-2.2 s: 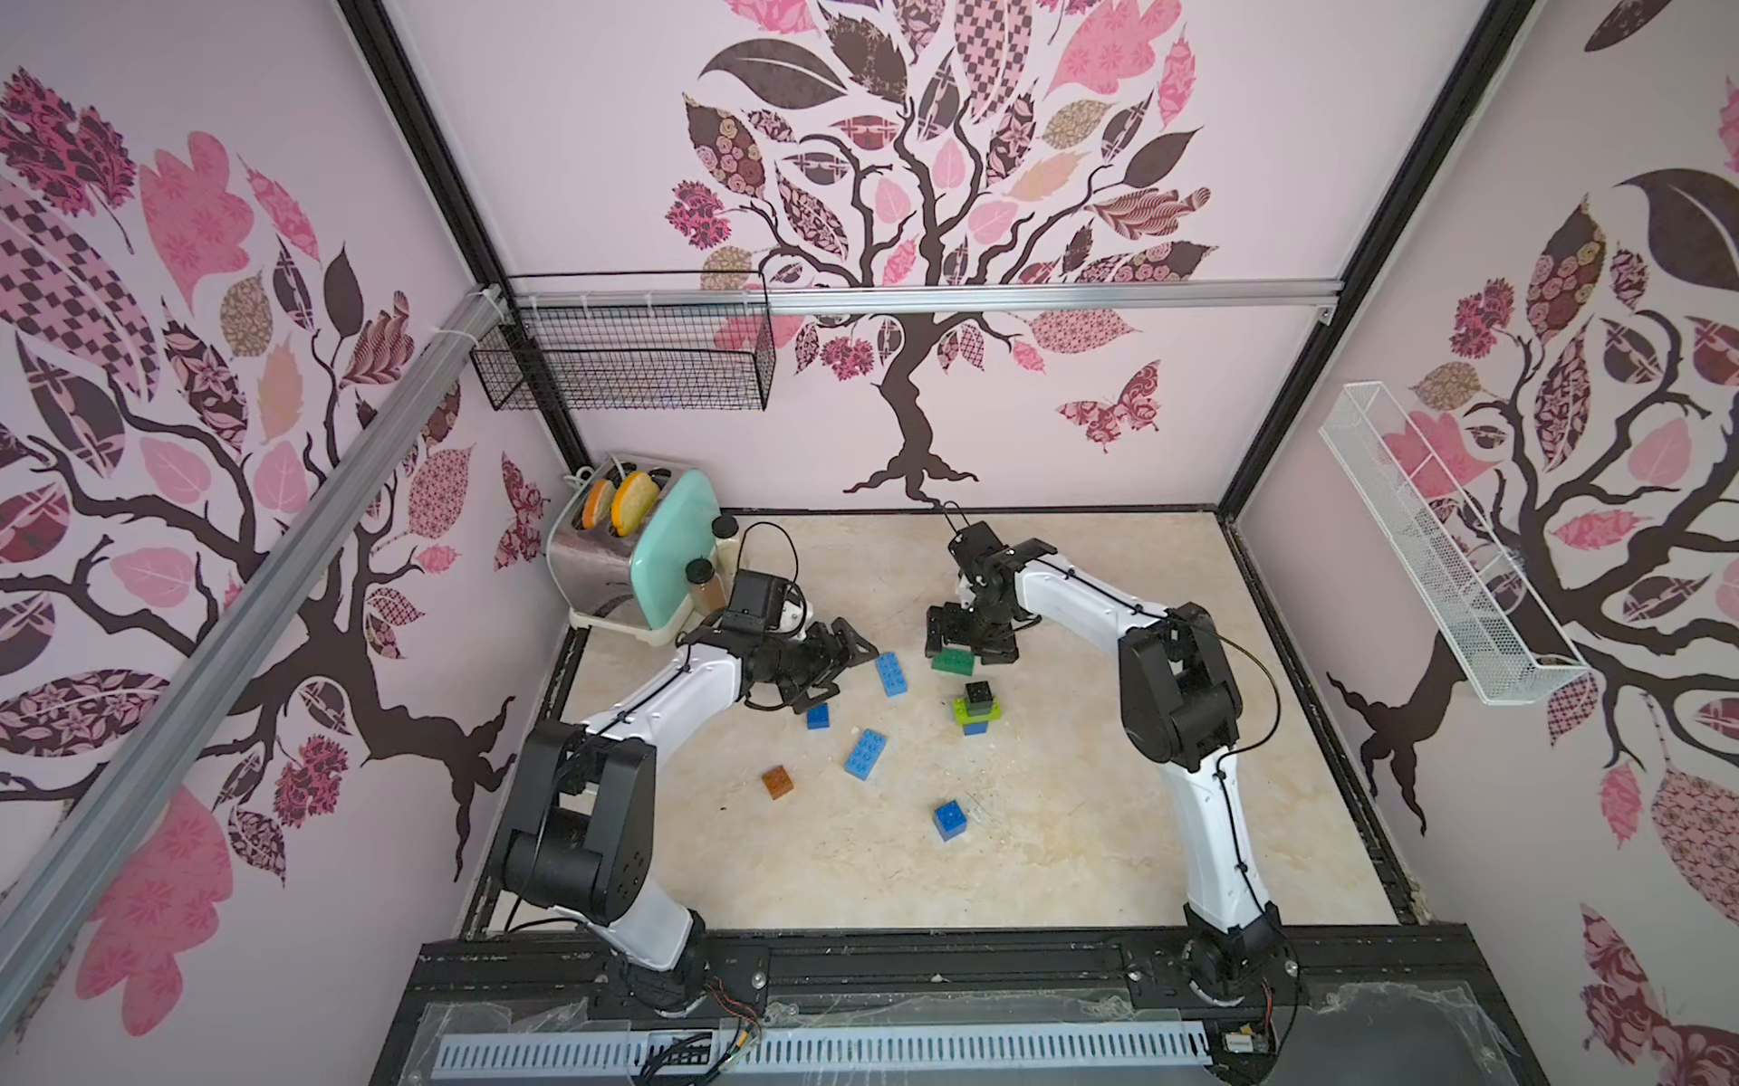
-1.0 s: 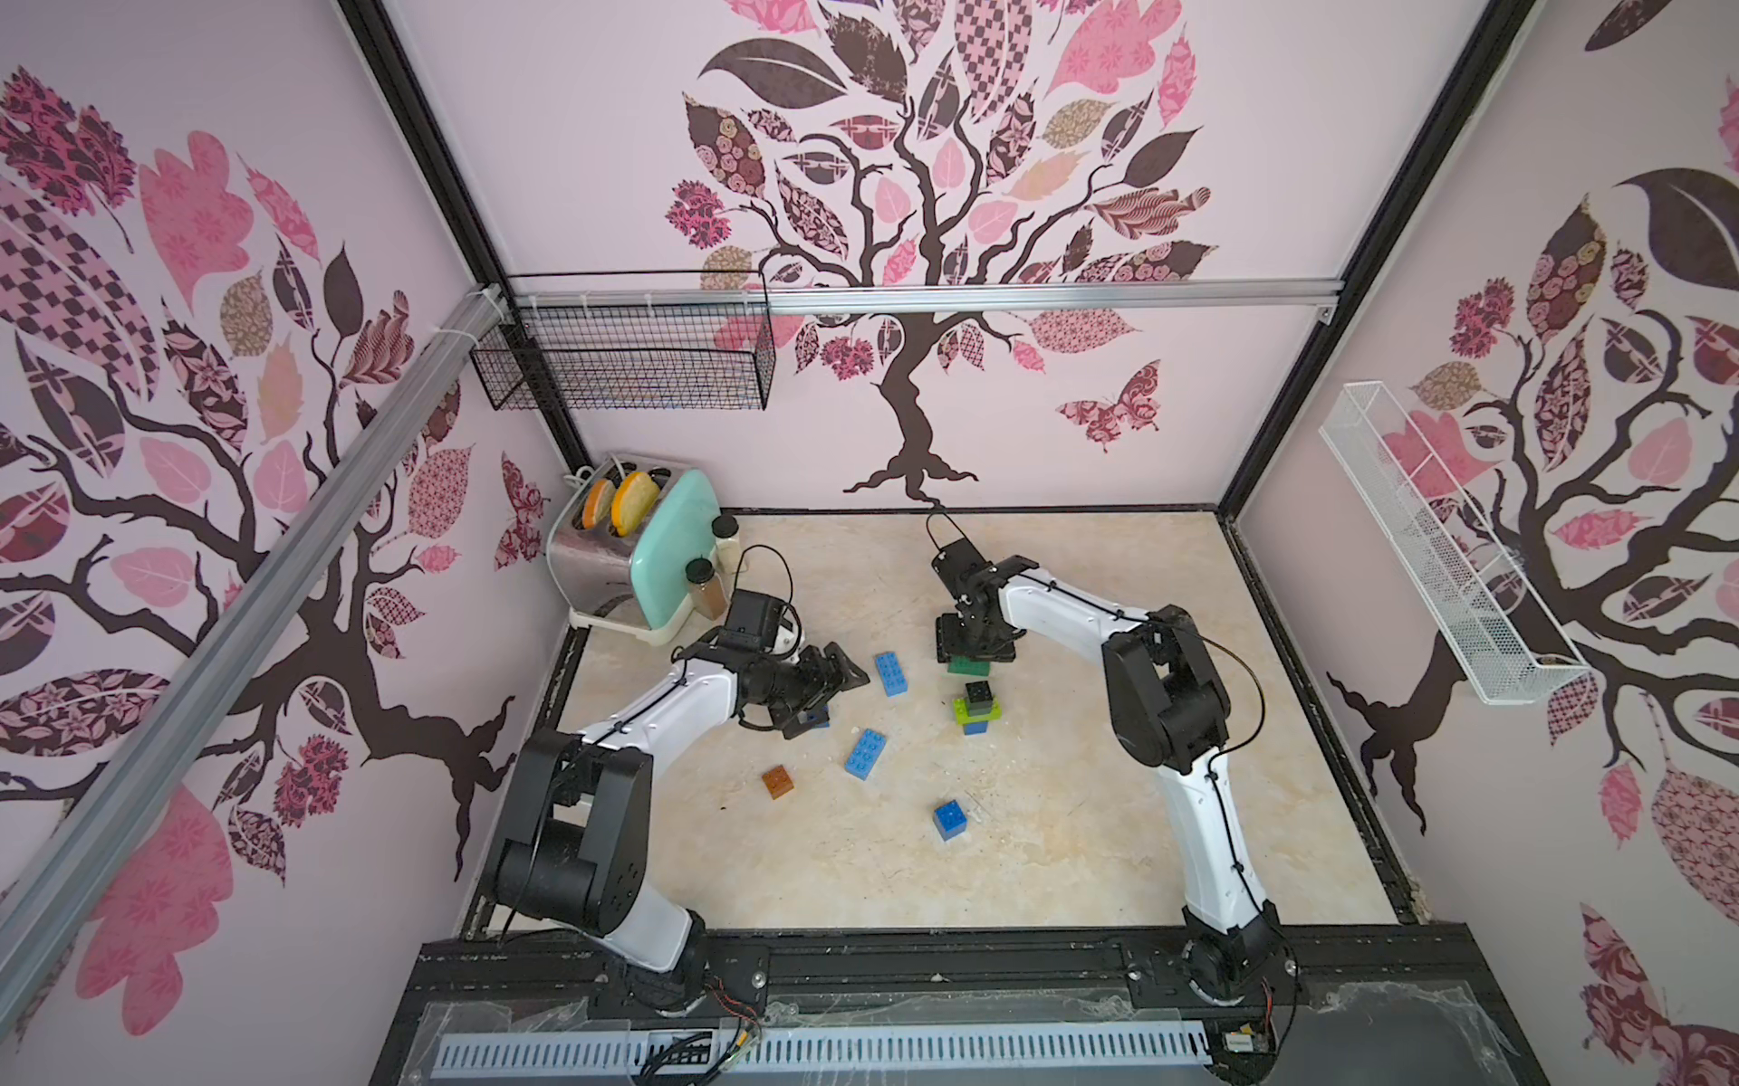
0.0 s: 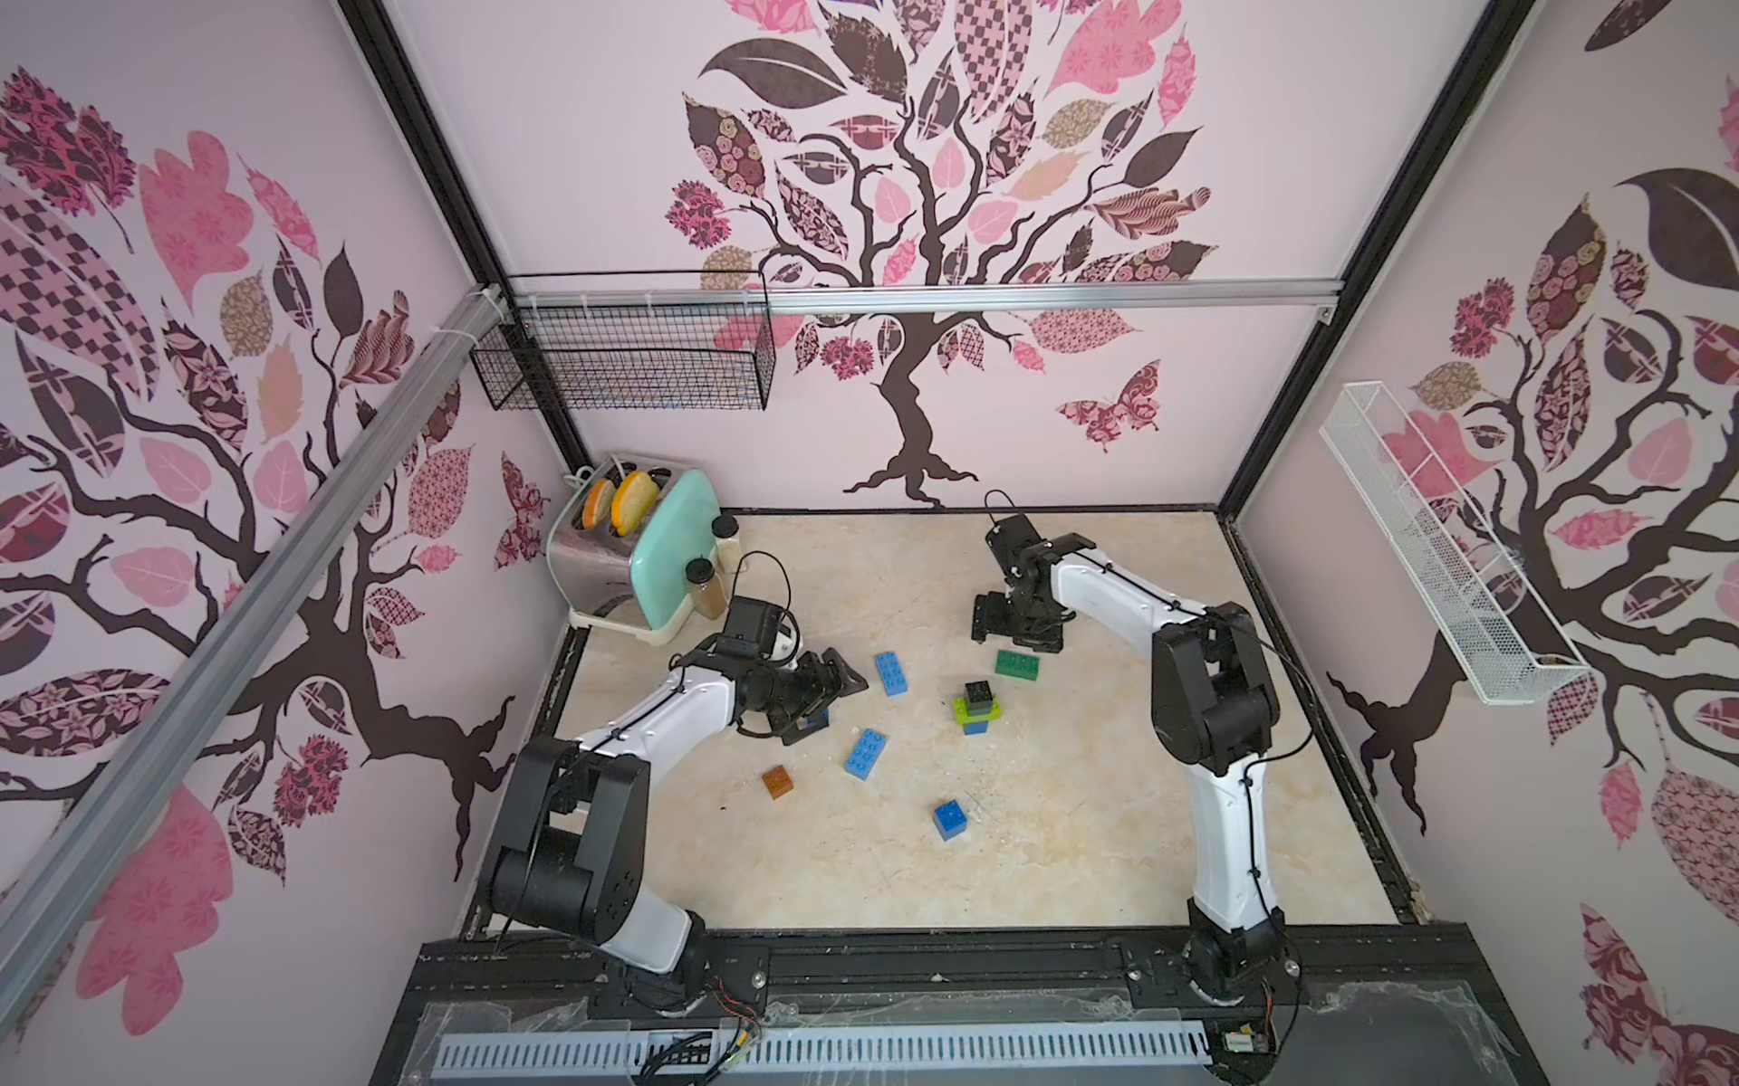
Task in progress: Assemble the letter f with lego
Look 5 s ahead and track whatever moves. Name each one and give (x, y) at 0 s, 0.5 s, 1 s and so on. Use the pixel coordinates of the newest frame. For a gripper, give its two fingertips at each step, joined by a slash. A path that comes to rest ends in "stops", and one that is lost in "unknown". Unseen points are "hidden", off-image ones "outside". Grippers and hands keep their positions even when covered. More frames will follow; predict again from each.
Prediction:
robot's left gripper: (826, 721)/(865, 685) (825, 720)/(864, 686) (824, 724)/(863, 690) (824, 725)/(863, 690) (823, 730)/(862, 695) (831, 734)/(871, 703) (885, 734)/(920, 707) (917, 731)/(942, 710) (934, 720)/(954, 703) stops
robot's right gripper: (980, 638)/(1032, 647) (985, 655)/(1043, 668) (992, 651)/(1039, 664) (993, 656)/(1036, 667) (996, 658)/(1034, 666) (998, 650)/(1038, 655) (972, 663)/(1014, 662) (977, 684)/(1018, 681) stops

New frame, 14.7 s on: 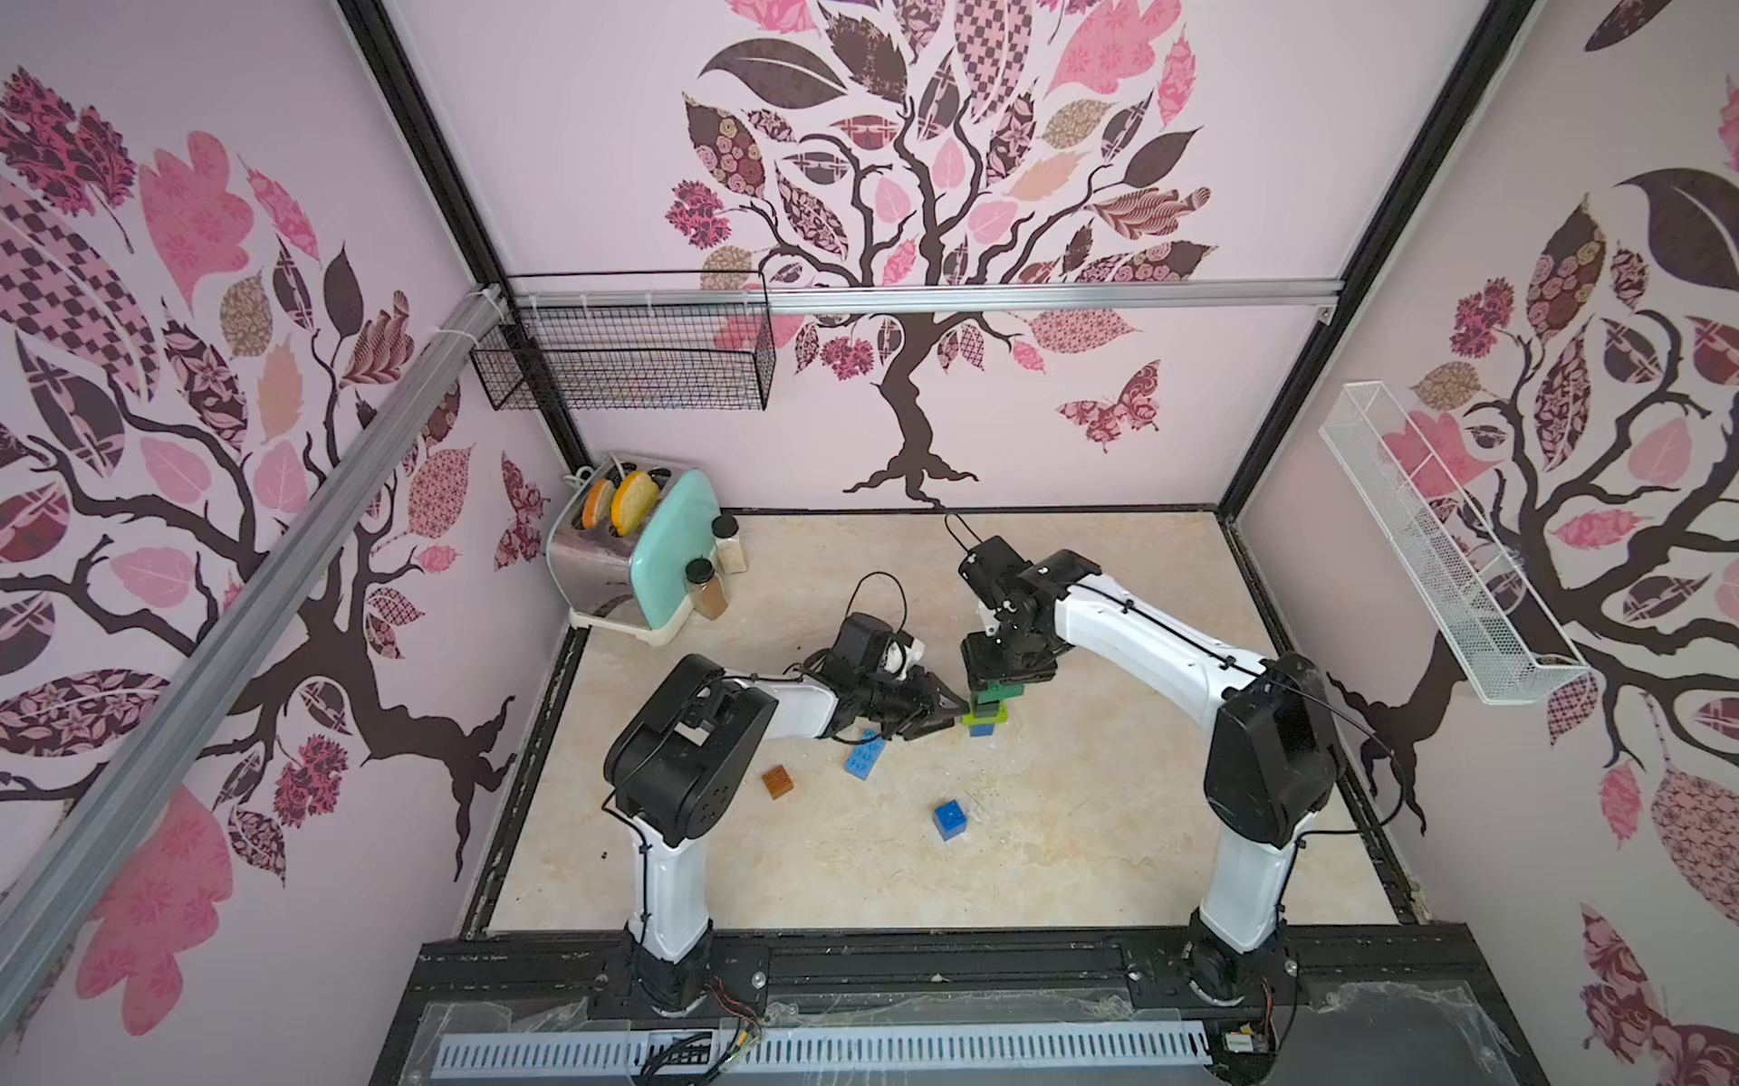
robot's left gripper: (951, 721)/(965, 709) (951, 721)/(965, 709) (950, 721)/(965, 709) (950, 721)/(965, 709) (952, 722)/(966, 710) (952, 721)/(966, 709) (952, 722)/(966, 710) (950, 722)/(966, 710) (946, 724)/(965, 710) (927, 724)/(956, 706) (900, 717)/(931, 699)

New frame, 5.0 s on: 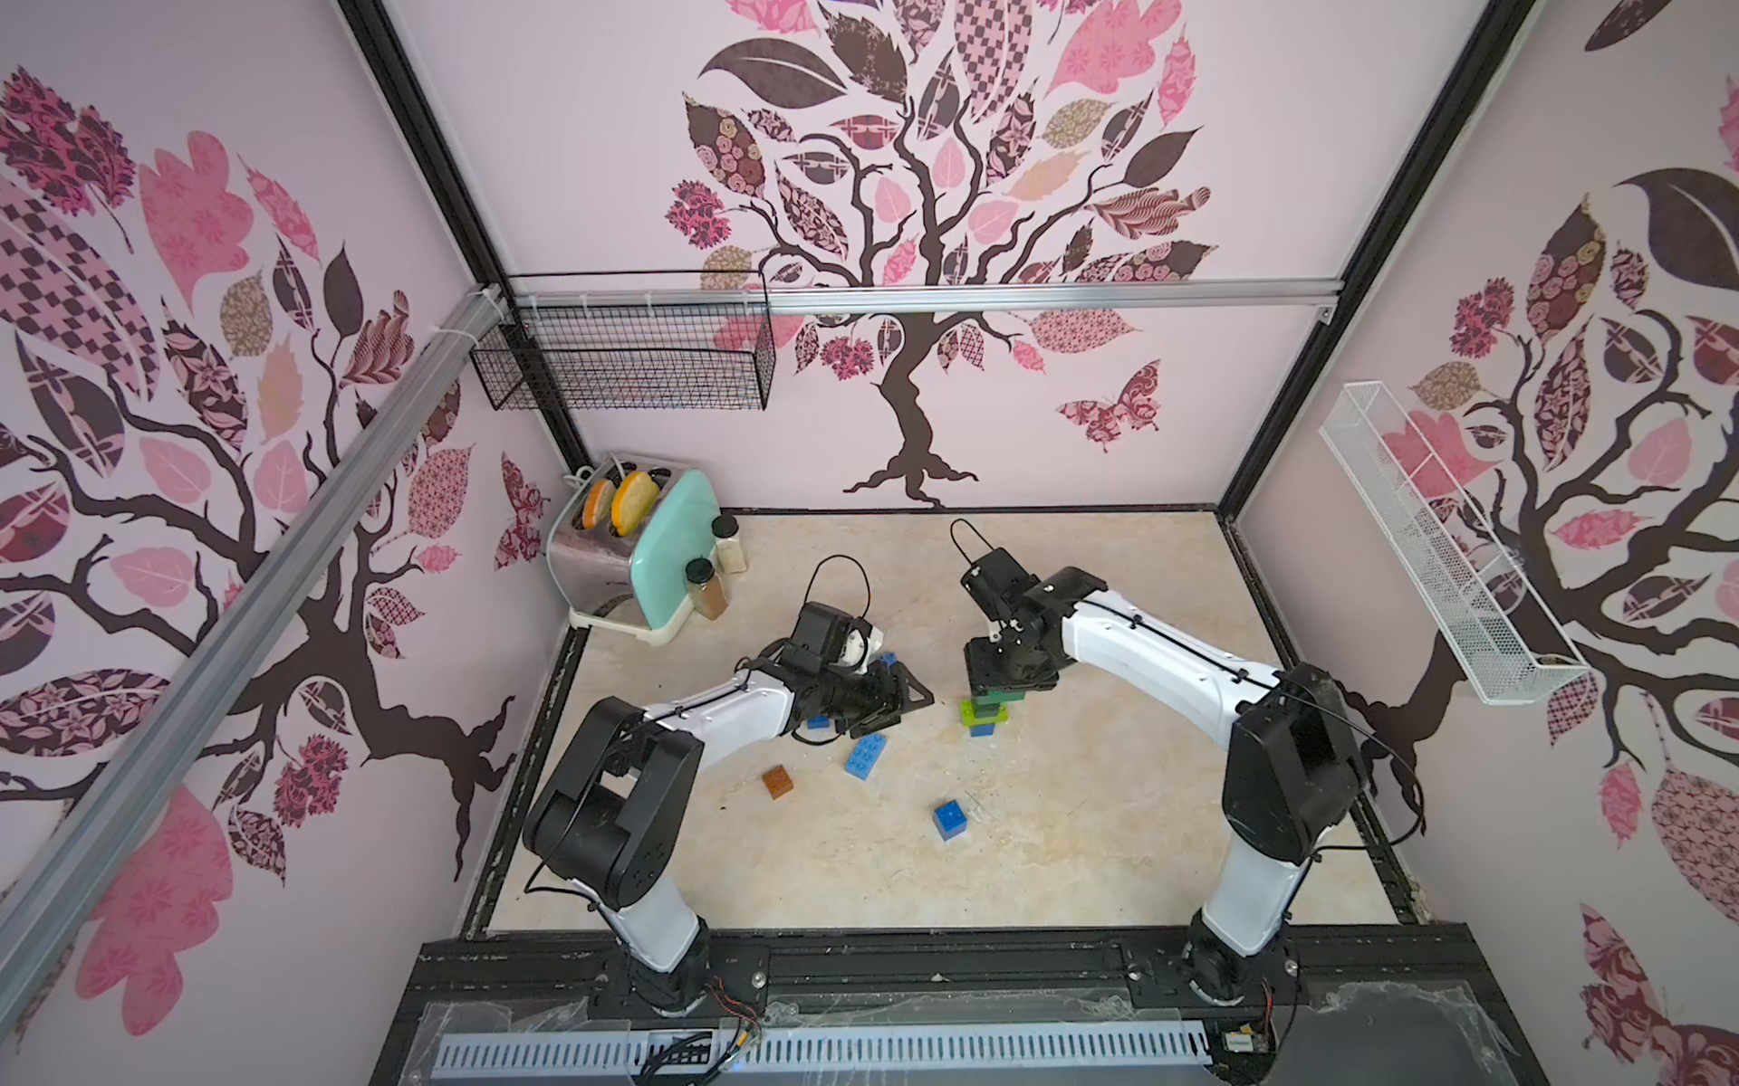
dark green lego brick: (1000, 695) (1000, 692) (997, 689) (996, 684) (999, 676) (997, 687) (995, 689) (995, 690) (996, 690) (1027, 660) (1049, 643)
black, lime and blue lego stack: (984, 711) (984, 711) (981, 710) (977, 707) (972, 703) (967, 714) (963, 718) (962, 719) (967, 727) (1007, 704) (1042, 688)
robot's left gripper: (900, 717)/(931, 699) (896, 722)/(928, 704) (893, 728)/(926, 712) (893, 714)/(926, 702) (924, 698)/(952, 728) (946, 701)/(967, 740) (946, 704)/(962, 734) (947, 709)/(959, 731) (945, 713)/(957, 734) (992, 700)/(1006, 711) (1028, 684)/(1043, 683)
robot's right gripper: (973, 690)/(1014, 686) (973, 690)/(1014, 685) (972, 688)/(1014, 684) (969, 676)/(1011, 672) (969, 670)/(1010, 669) (968, 682)/(1007, 680) (966, 684)/(1005, 682) (964, 685)/(1004, 683) (961, 663)/(1018, 663) (1053, 593)/(1121, 610) (1085, 626)/(1156, 646)

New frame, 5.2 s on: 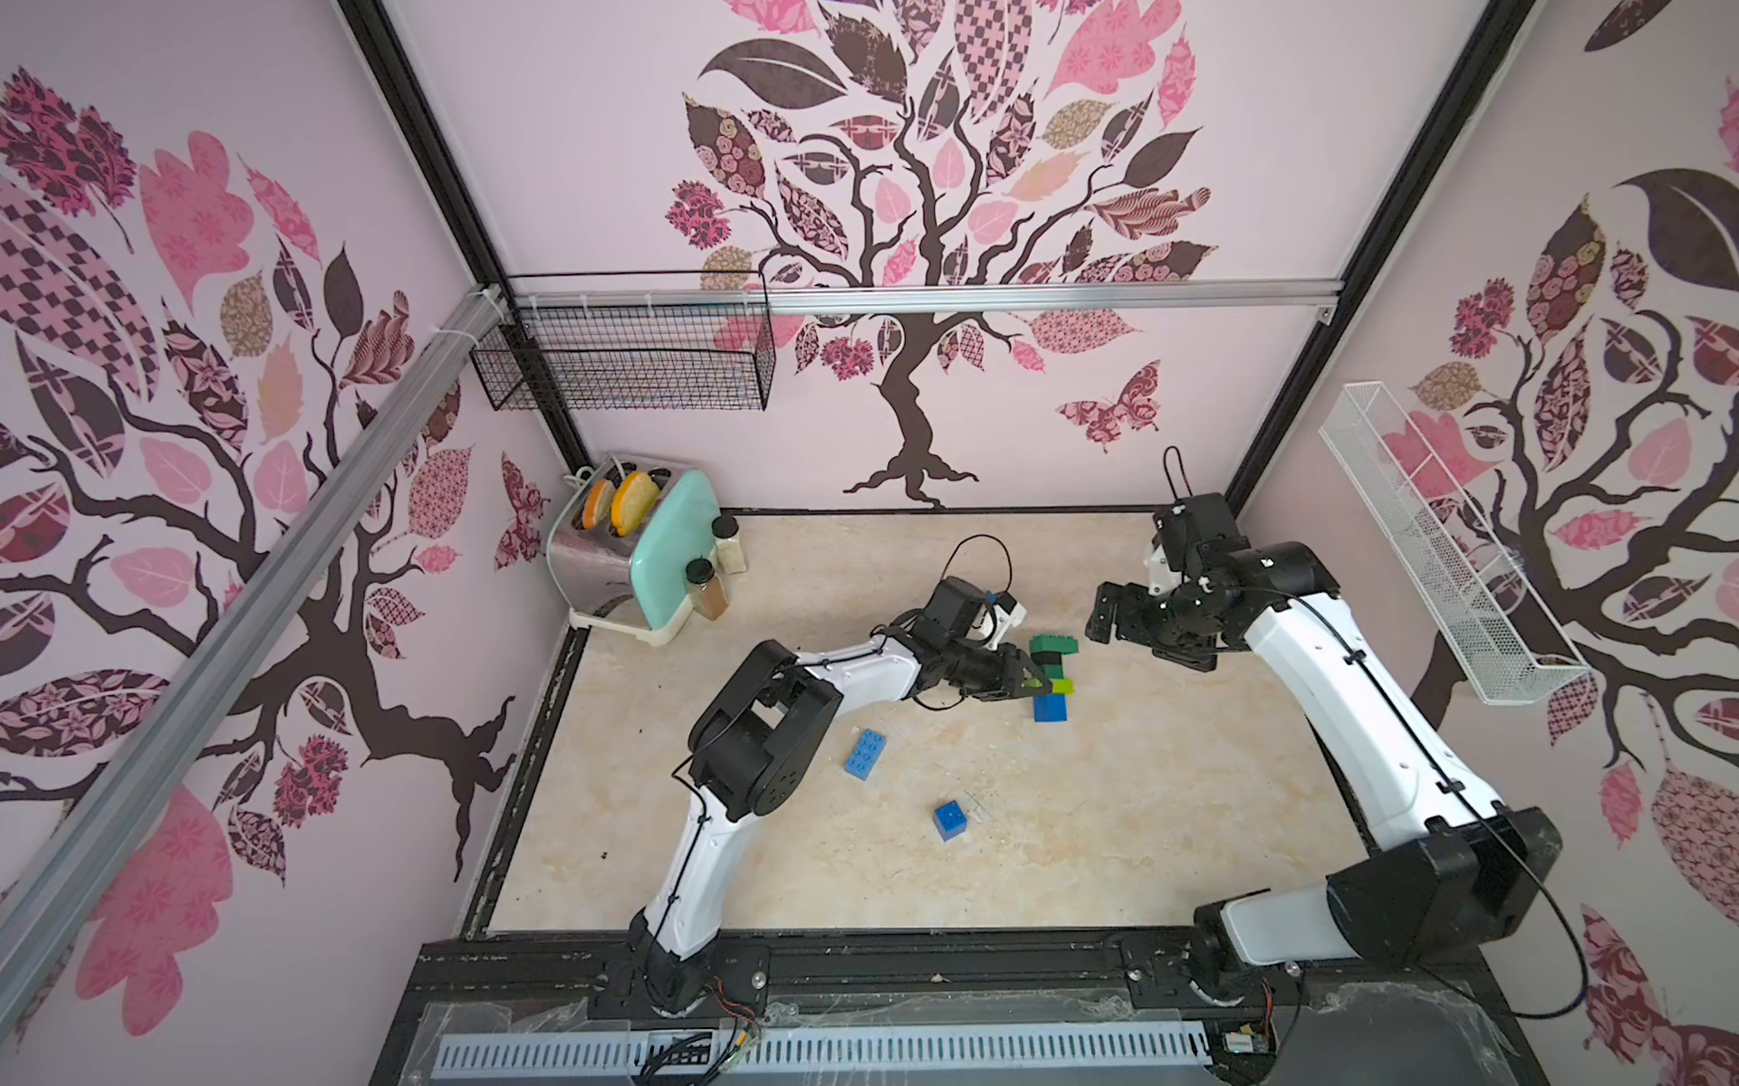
robot's left gripper: (1033, 687)/(1048, 685) (1036, 690)/(1052, 685) (1029, 694)/(1048, 689) (1014, 701)/(1041, 695) (953, 661)/(997, 659) (821, 736)/(884, 720) (789, 757)/(850, 726) (779, 764)/(831, 731) (776, 771)/(827, 738) stops
robot's right gripper: (1088, 629)/(1158, 650) (1083, 635)/(1152, 656) (1081, 636)/(1149, 657) (1080, 636)/(1149, 657) (1065, 648)/(1135, 660) (975, 791)/(1038, 770) (943, 815)/(991, 796) (933, 824)/(973, 807) (934, 818)/(962, 806) stops

